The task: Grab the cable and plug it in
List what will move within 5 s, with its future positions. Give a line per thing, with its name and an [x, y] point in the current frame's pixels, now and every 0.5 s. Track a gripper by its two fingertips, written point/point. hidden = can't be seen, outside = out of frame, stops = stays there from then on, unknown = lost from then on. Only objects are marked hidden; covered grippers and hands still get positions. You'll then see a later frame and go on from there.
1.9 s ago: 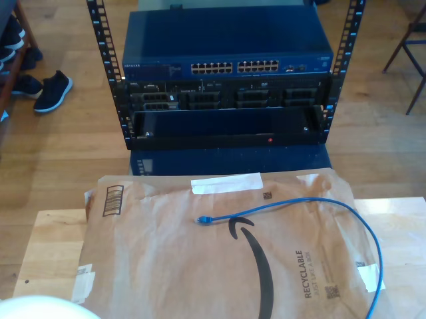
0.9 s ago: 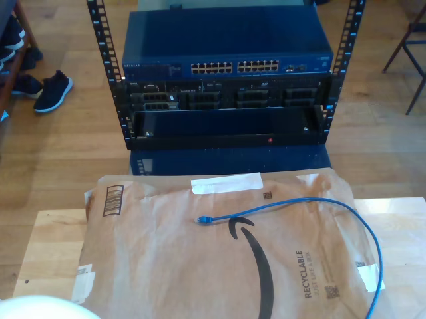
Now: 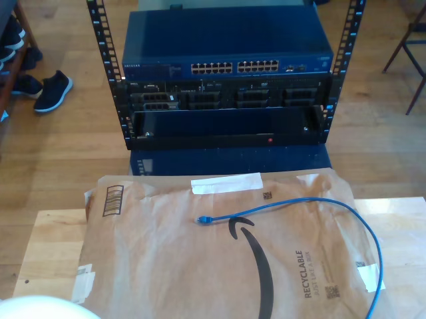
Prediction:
robot's left gripper: outside outside outside outside outside outside outside outside/[58, 300] [82, 285]/[89, 252] [116, 250]/[119, 218] [116, 253]/[119, 221]
robot's right gripper: outside outside outside outside outside outside outside [354, 204]/[372, 242] [241, 208]/[248, 243] [218, 203]/[225, 236] [218, 207]/[224, 238]

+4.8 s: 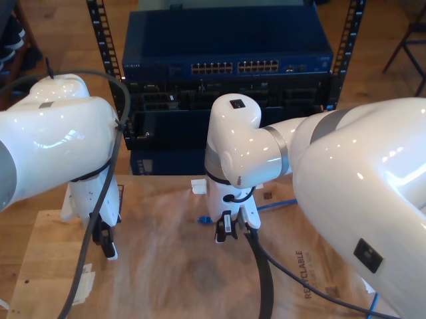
blue ethernet cable: [326, 200] [326, 200] [326, 200] [339, 213] [347, 232] [332, 233] [321, 231] [316, 224] [311, 220] stops
robot's left gripper: [116, 252]/[119, 220] [116, 254]/[119, 222] [116, 257]/[119, 225] [115, 257]/[118, 225] [135, 244]/[138, 212] [165, 179]/[168, 147] [216, 148]/[225, 115] [222, 149]/[230, 122] [222, 144]/[228, 123] [222, 142]/[227, 125] [223, 142]/[227, 129]
robot's right gripper: [216, 205]/[222, 237] [222, 204]/[222, 235] [229, 207]/[228, 233] [246, 219]/[245, 222] [260, 224]/[260, 228] [270, 213]/[270, 216] [262, 177]/[262, 180] [255, 165]/[256, 168] [254, 165]/[254, 168] [251, 166]/[251, 170] [250, 166]/[250, 170]

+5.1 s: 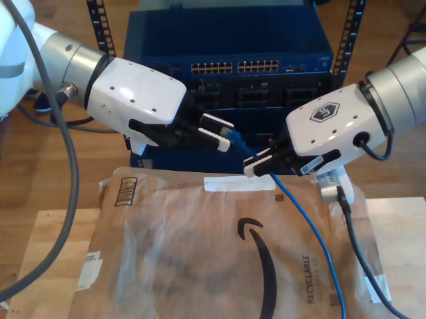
blue ethernet cable: [310, 221] [307, 221] [281, 213] [296, 204] [295, 194] [298, 201] [295, 202] [293, 203] [313, 198] [306, 199] [305, 201]
robot's left gripper: [223, 141]/[227, 129] [227, 141]/[228, 136] [204, 126]/[204, 124] [200, 127]/[203, 126] [192, 111]/[196, 110] [189, 116]/[194, 116] [188, 117]/[193, 116] [188, 115]/[193, 115] [191, 115]/[196, 115] [191, 109]/[195, 108] [191, 114]/[196, 113]
robot's right gripper: [250, 166]/[250, 170] [250, 167]/[250, 170] [275, 89]/[272, 136] [273, 45]/[266, 113] [232, 76]/[231, 143] [213, 91]/[214, 155] [205, 91]/[206, 154] [207, 95]/[206, 143] [211, 92]/[209, 124] [208, 96]/[206, 127] [207, 100]/[206, 130]

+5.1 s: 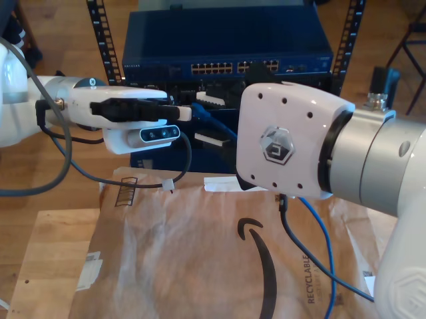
blue ethernet cable: [305, 202] [306, 203] [306, 203] [328, 194] [339, 192] [351, 193] [371, 194] [379, 193] [368, 190] [358, 187] [352, 186]
robot's left gripper: [191, 115]/[196, 115] [191, 116]/[196, 116] [191, 115]/[196, 115] [187, 116]/[200, 116] [149, 99]/[176, 97] [35, 189]/[56, 175] outside outside outside outside outside
robot's right gripper: [207, 100]/[206, 130] [206, 101]/[205, 132] [205, 105]/[205, 131] [207, 105]/[206, 114] [218, 90]/[217, 98] [301, 88]/[300, 94] [316, 129]/[316, 134] [296, 122]/[297, 127] [291, 108]/[292, 112] [279, 107]/[281, 112] [275, 108]/[276, 113]

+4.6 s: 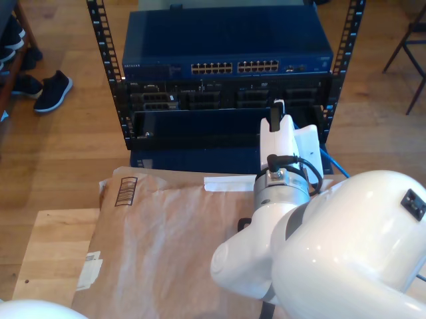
blue ethernet cable: [356, 186] [351, 186] [339, 189] [317, 193] [317, 187] [322, 184] [318, 189] [315, 187] [323, 177] [323, 174] [328, 171]
robot's right gripper: [279, 108]/[281, 113] [274, 109]/[275, 113] [260, 115]/[261, 119] [230, 124]/[233, 128] [208, 121]/[211, 124] [216, 109]/[219, 113] [223, 117]/[225, 121] [248, 97]/[249, 101] [271, 78]/[270, 82] [272, 76]/[272, 79] [282, 77]/[281, 81]

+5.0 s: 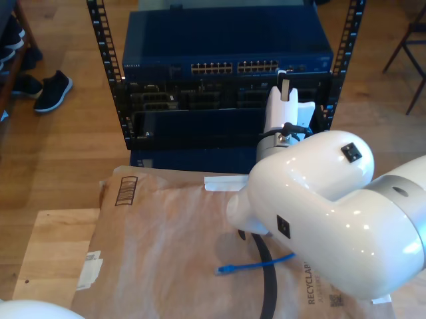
blue ethernet cable: [328, 171] [328, 168] [327, 166] [327, 164] [327, 163] stops

